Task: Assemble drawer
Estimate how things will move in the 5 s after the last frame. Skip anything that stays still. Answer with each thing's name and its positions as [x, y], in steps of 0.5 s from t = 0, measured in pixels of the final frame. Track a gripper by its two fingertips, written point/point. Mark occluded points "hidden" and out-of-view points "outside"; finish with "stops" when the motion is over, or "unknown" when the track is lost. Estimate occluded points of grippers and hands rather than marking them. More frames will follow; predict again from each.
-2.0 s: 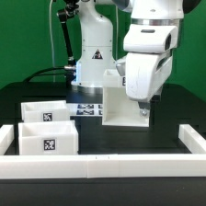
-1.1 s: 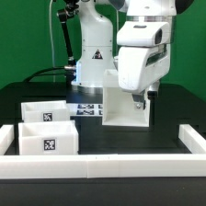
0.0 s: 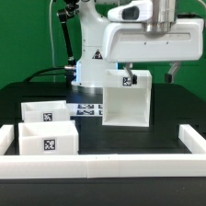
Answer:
white drawer housing: [127, 98] [127, 98] [127, 98] [127, 98] [127, 98] [127, 98] [127, 98] [129, 103] [132, 108] [136, 115] [141, 121]
gripper: [136, 84]/[166, 82] [138, 80]/[169, 80] [138, 67]/[167, 67] [138, 73]/[166, 74] [138, 83]/[165, 83] [149, 83]/[153, 83] [150, 83]/[152, 83] [151, 86]/[153, 86] [155, 92]/[157, 92] [165, 99]/[167, 99] [170, 101]/[172, 101]

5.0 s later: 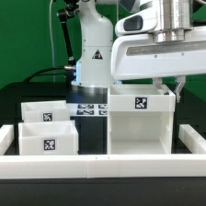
white drawer housing: [141, 121] [142, 119] [145, 118] [152, 118] [158, 118] [167, 121] [172, 124] [172, 125] stops
gripper: [170, 101]/[172, 101] [173, 99]/[176, 99] [171, 99]/[173, 99] [170, 96]/[172, 96] [167, 96]/[169, 96] [168, 97]/[169, 97] [176, 103]/[177, 103] [173, 104]/[180, 104] [164, 90]/[186, 87] [155, 74]/[182, 67] [127, 77]/[165, 71]

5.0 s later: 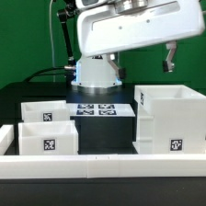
gripper: [127, 77]/[165, 71] [121, 78]/[160, 72] [73, 87]/[110, 82] [70, 91]/[106, 86] [57, 111]/[90, 107] [51, 130]/[84, 126] [51, 130]/[84, 126] [53, 140]/[85, 137] [56, 140]/[81, 138] [68, 139]/[70, 139] [70, 138]/[72, 138]

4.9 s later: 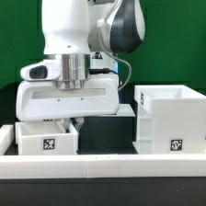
white drawer with knob: [47, 139] [60, 125] [62, 127] [70, 130] [77, 132] [83, 133] [82, 134] [81, 136] [85, 138] [90, 140] [95, 142]
gripper: [69, 139]/[71, 139] [80, 126]/[82, 126] [78, 126]/[80, 125] [78, 127]/[80, 127] [76, 127]/[77, 127] [82, 128]/[83, 128] [74, 129]/[74, 128] [80, 131]/[80, 131] [70, 131]/[71, 130] [78, 136]/[78, 136] [84, 138]/[84, 137]

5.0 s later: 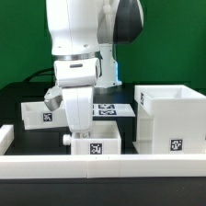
white drawer with knob: [95, 142] [106, 142] [117, 143] [126, 143] [126, 143] [128, 144] [129, 144] [133, 144] [136, 144] stops
gripper: [84, 138]/[84, 137] [98, 137]/[98, 137] [101, 138]/[101, 137] [108, 140]/[108, 139] [108, 139]/[107, 139] [111, 139]/[110, 138] [111, 139]/[110, 139] [113, 139]/[113, 138] [119, 139]/[118, 138] [120, 142]/[118, 137] [123, 137]/[119, 125]

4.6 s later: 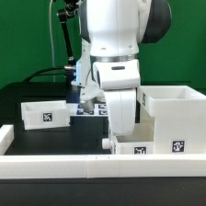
white drawer with knob: [137, 145] [137, 145] [137, 145] [137, 145] [137, 145] [144, 144] [152, 144] [167, 144] stops
gripper: [120, 142]/[117, 134] [122, 132]/[118, 120] [103, 123]/[100, 112] [93, 142]/[90, 129] [94, 154]/[91, 139] [114, 154]/[109, 140] [123, 155]/[116, 141] [141, 154]/[131, 140] [123, 153]/[117, 138] [90, 132]/[91, 121] [79, 124]/[84, 115]

